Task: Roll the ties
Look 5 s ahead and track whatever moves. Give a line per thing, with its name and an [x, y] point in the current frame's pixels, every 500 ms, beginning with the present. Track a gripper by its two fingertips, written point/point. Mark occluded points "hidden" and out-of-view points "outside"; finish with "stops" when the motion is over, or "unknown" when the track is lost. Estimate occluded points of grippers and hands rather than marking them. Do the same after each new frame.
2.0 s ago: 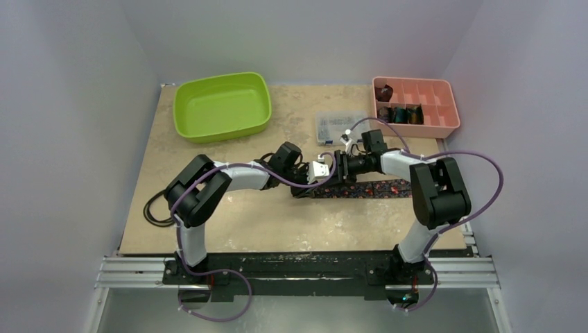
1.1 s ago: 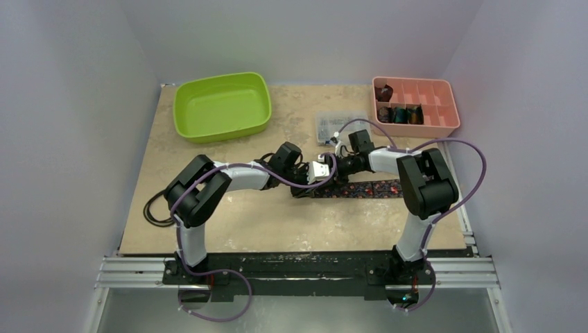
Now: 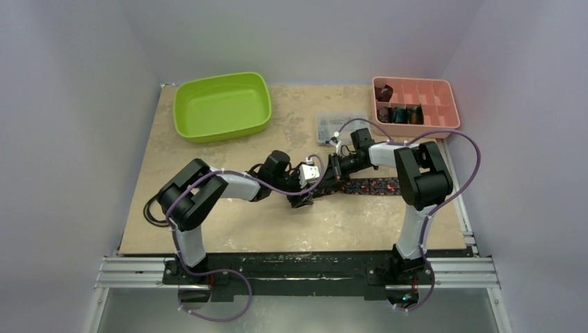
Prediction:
robot's left gripper: [309, 187]/[313, 202] [303, 186]/[308, 205] [309, 181]/[313, 200] [310, 186]/[312, 195] [309, 188]/[310, 194] [308, 187]/[309, 193] [306, 185]/[307, 191] [304, 186]/[306, 192] [304, 186]/[305, 192] [304, 186]/[305, 193] [298, 183]/[302, 198]
robot's right gripper: [319, 189]/[319, 189] [319, 190]/[319, 190] [315, 188]/[315, 188] [312, 188]/[312, 188] [313, 183]/[316, 184] [319, 188]/[320, 189] [318, 188]/[320, 188] [312, 186]/[317, 187] [305, 185]/[311, 187] [306, 186]/[306, 186] [311, 188]/[311, 188]

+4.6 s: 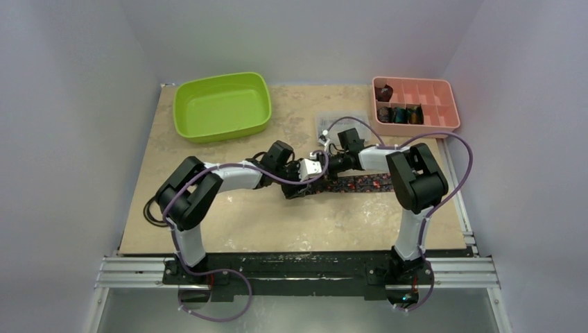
robot's left gripper: [302, 183]/[304, 195] [301, 180]/[305, 196] [306, 185]/[308, 192] [304, 187]/[306, 194] [303, 184]/[306, 199] [312, 179]/[315, 197] [310, 189]/[311, 195] [308, 189]/[309, 195] [307, 187]/[308, 196] [305, 183]/[309, 201] [313, 189]/[314, 194]
robot's right gripper: [307, 186]/[307, 186] [311, 188]/[311, 188] [311, 187]/[314, 187] [305, 186]/[310, 188] [312, 188]/[312, 188] [319, 190]/[319, 190] [319, 190]/[321, 191] [313, 187]/[319, 190] [312, 189]/[312, 189] [316, 193]/[316, 193] [316, 191]/[317, 192]

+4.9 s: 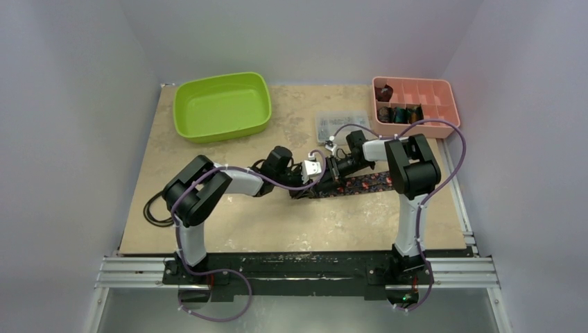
robot's left gripper: [313, 189]/[315, 194] [310, 190]/[311, 196] [309, 185]/[310, 191] [306, 188]/[308, 194] [306, 187]/[308, 194] [306, 187]/[308, 194] [306, 187]/[308, 194] [306, 188]/[308, 194] [306, 188]/[308, 194] [307, 188]/[308, 195] [303, 189]/[307, 204]

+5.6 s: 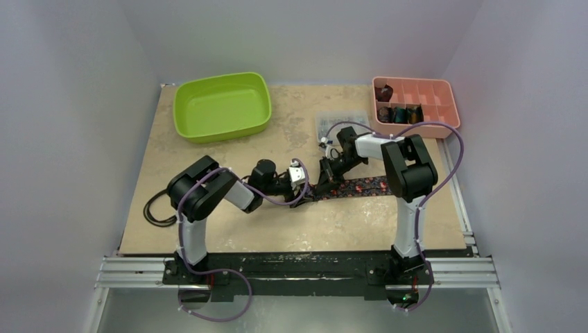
robot's left gripper: [309, 185]/[312, 199] [315, 188]/[316, 197] [316, 188]/[318, 196] [320, 186]/[322, 193] [321, 186]/[322, 193] [321, 186]/[322, 193] [319, 186]/[319, 194] [318, 187]/[319, 194] [317, 184]/[318, 196] [319, 183]/[321, 199] [323, 184]/[324, 199]
robot's right gripper: [317, 195]/[317, 195] [317, 195]/[317, 195] [317, 195]/[317, 195] [320, 191]/[320, 191] [328, 188]/[329, 188] [323, 184]/[327, 186] [317, 184]/[320, 186] [317, 188]/[317, 188] [321, 191]/[321, 191] [324, 191]/[324, 191] [325, 192]/[326, 192]

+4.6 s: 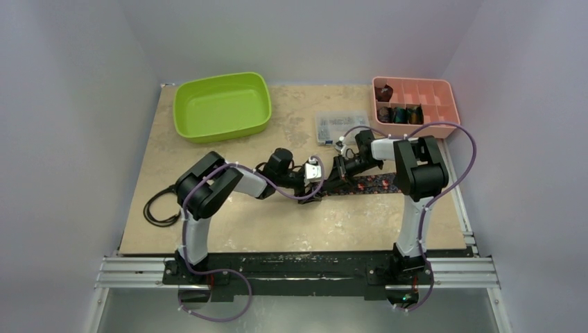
robot's left gripper: [320, 183]/[322, 199] [324, 186]/[325, 195] [323, 187]/[323, 196] [320, 188]/[320, 196] [315, 188]/[316, 196] [314, 188]/[315, 196] [314, 185]/[317, 198] [306, 157]/[315, 181] [315, 179]/[321, 201] [316, 182]/[321, 205] [319, 196]/[320, 203]

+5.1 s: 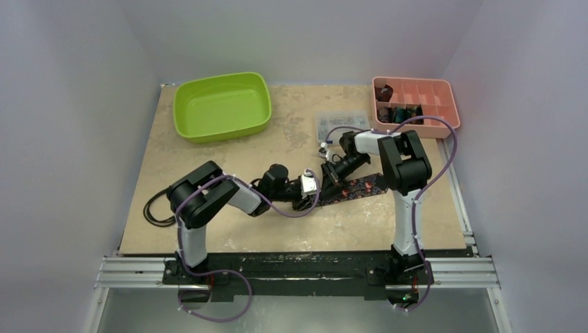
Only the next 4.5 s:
robot's left gripper: [318, 195]/[319, 203] [312, 195]/[314, 203] [310, 194]/[311, 202] [308, 192]/[309, 199] stops
robot's right gripper: [321, 200]/[321, 201] [328, 189]/[330, 190] [328, 180]/[330, 181] [339, 181]/[341, 181] [348, 178]/[351, 178] [358, 176]/[363, 176] [355, 179]/[357, 179] [357, 180]/[357, 180] [365, 186]/[365, 186] [365, 187]/[365, 187]

